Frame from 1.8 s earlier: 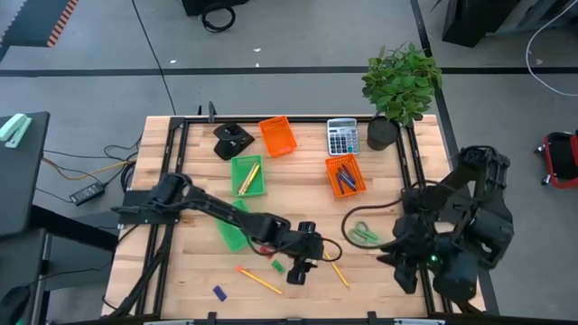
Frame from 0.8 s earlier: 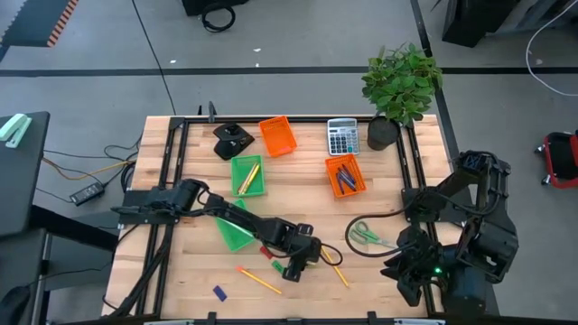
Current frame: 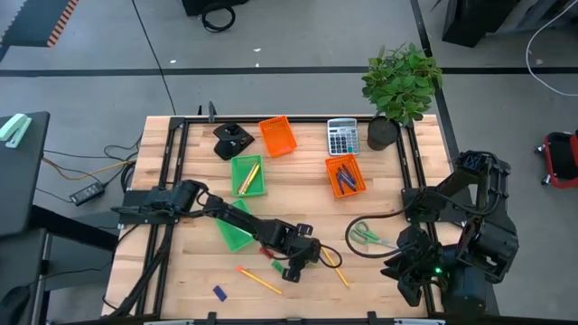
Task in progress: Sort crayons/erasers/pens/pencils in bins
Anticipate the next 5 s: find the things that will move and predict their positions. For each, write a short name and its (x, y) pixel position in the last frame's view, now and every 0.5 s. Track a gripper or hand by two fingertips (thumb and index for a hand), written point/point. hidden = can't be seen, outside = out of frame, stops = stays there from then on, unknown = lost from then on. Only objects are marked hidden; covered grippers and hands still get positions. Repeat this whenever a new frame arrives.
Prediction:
yellow eraser: (310, 261) hidden (285, 223) (288, 224) (288, 224) (288, 224) (288, 224) (288, 224) (288, 224) (290, 228) hidden
robot's left gripper: (306, 258)/(305, 262) (309, 249)/(308, 252) (295, 199)/(295, 199) (282, 186)/(282, 187) (288, 200)/(287, 202) (281, 217)/(281, 222) (284, 214)/(283, 220) (289, 216)/(289, 222) (288, 216)/(288, 222) (289, 224)/(290, 230) (289, 228)/(289, 232)
robot's right gripper: (382, 272)/(385, 264) (382, 270)/(385, 262) (383, 266)/(386, 258) (382, 256)/(386, 250) (381, 255)/(385, 248) (384, 258)/(388, 251) (382, 256)/(386, 249) (379, 253)/(383, 246) stops

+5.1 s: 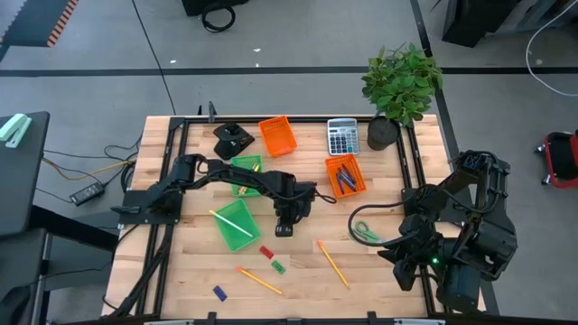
yellow eraser: hidden (285, 225) hidden (274, 137) (279, 139) (282, 141) hidden (282, 141) stops
robot's left gripper: (289, 229)/(289, 230) (287, 219)/(287, 219) (280, 157)/(280, 157) (272, 133)/(272, 134) (275, 133)/(278, 140) (277, 154)/(278, 161) (279, 197)/(278, 203) (275, 239)/(272, 245) (267, 247)/(260, 256) stops
robot's right gripper: (379, 252)/(383, 246) (380, 254)/(384, 248) (378, 252)/(382, 245) (364, 232)/(370, 227) (364, 227)/(369, 221) (373, 240)/(378, 234) (381, 249)/(385, 242) (387, 260)/(390, 253) (385, 257)/(388, 250) stops

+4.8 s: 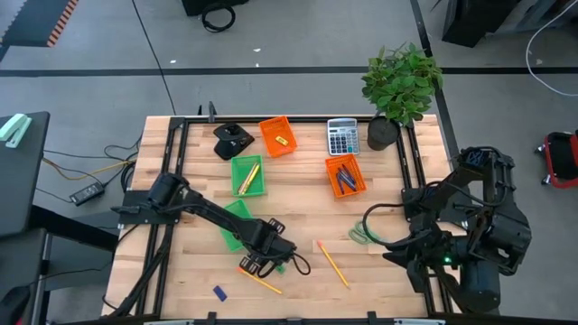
human hand: outside outside outside outside (247, 323)/(251, 312) (249, 318)/(256, 302) (249, 317)/(256, 301) outside outside outside outside
robot's left gripper: (271, 246)/(265, 255) (270, 247)/(265, 254) (276, 247)/(273, 252) (289, 198)/(287, 202) (273, 140)/(273, 144) (279, 125)/(279, 130) (281, 124)/(281, 130) (276, 149)/(277, 159) (280, 213)/(280, 223) (286, 245)/(282, 256) (280, 262)/(275, 272)
robot's right gripper: (384, 255)/(386, 248) (381, 253)/(384, 246) (381, 251)/(384, 244) (381, 251)/(384, 244) (370, 231)/(374, 225) (344, 173)/(351, 170) (337, 174)/(343, 170) (342, 185)/(348, 180) (356, 222)/(360, 215) (361, 237)/(364, 229) (367, 257)/(369, 248)

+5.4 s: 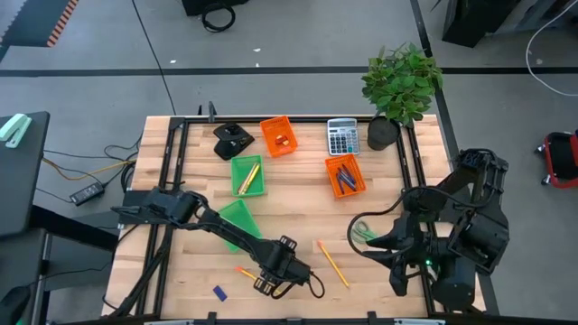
robot's left gripper: (281, 263)/(276, 272) (281, 261)/(277, 269) (288, 246)/(285, 251) (289, 168)/(288, 173) (277, 128)/(277, 133) (278, 124)/(280, 134) (292, 172)/(290, 182) (336, 224)/(331, 234) (326, 235)/(319, 244) (324, 238)/(316, 246) (323, 242)/(317, 249)
robot's right gripper: (364, 253)/(366, 244) (362, 247)/(365, 238) (361, 243)/(364, 234) (360, 236)/(363, 228) (346, 194)/(352, 188) (340, 182)/(347, 177) (347, 208)/(353, 203) (373, 256)/(378, 251) (385, 273)/(390, 267) stops

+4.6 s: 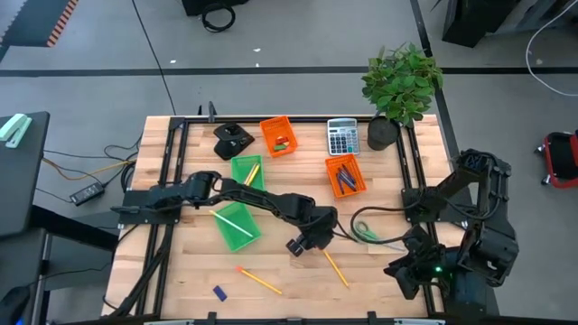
yellow pencil: (333, 265) (326, 257) (320, 249) (294, 237) (258, 222) (234, 215) (233, 222) stops
robot's left gripper: (324, 239)/(317, 246) (324, 243)/(318, 250) (307, 241)/(307, 242) (276, 222)/(275, 224) (243, 208)/(242, 209) (207, 203)/(206, 205) (207, 210)/(206, 212) (213, 208)/(210, 214) (212, 221)/(209, 228) (210, 261)/(210, 265) (216, 290)/(215, 295)
robot's right gripper: (384, 270)/(389, 265) (384, 270)/(389, 265) (386, 267)/(391, 262) (385, 257)/(389, 249) (385, 258)/(389, 251) (369, 238)/(374, 232) (360, 226)/(366, 221) (358, 229)/(364, 224) (360, 237)/(366, 232) (365, 244)/(369, 237) (373, 265)/(376, 257)

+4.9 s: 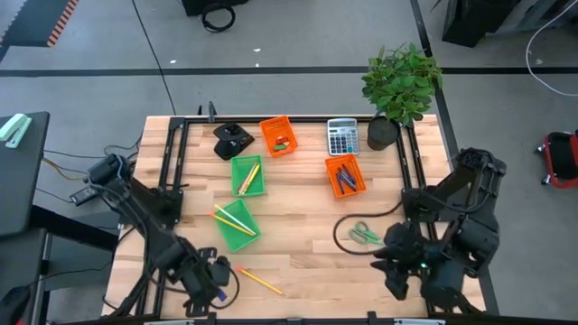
robot's left gripper: (215, 288)/(214, 294) (219, 289)/(219, 292) (225, 272)/(224, 275) (231, 267)/(227, 277) (228, 273)/(224, 285) (234, 267)/(231, 278) (237, 266)/(233, 276) (238, 266)/(235, 276) (239, 265)/(236, 275) (243, 265)/(240, 272) (243, 268)/(241, 272)
robot's right gripper: (371, 264)/(375, 256) (372, 263)/(375, 254) (363, 251)/(366, 244) (364, 253)/(367, 245) (360, 261)/(364, 254) (360, 267)/(364, 259) (361, 269)/(365, 261) (361, 269)/(365, 262) stops

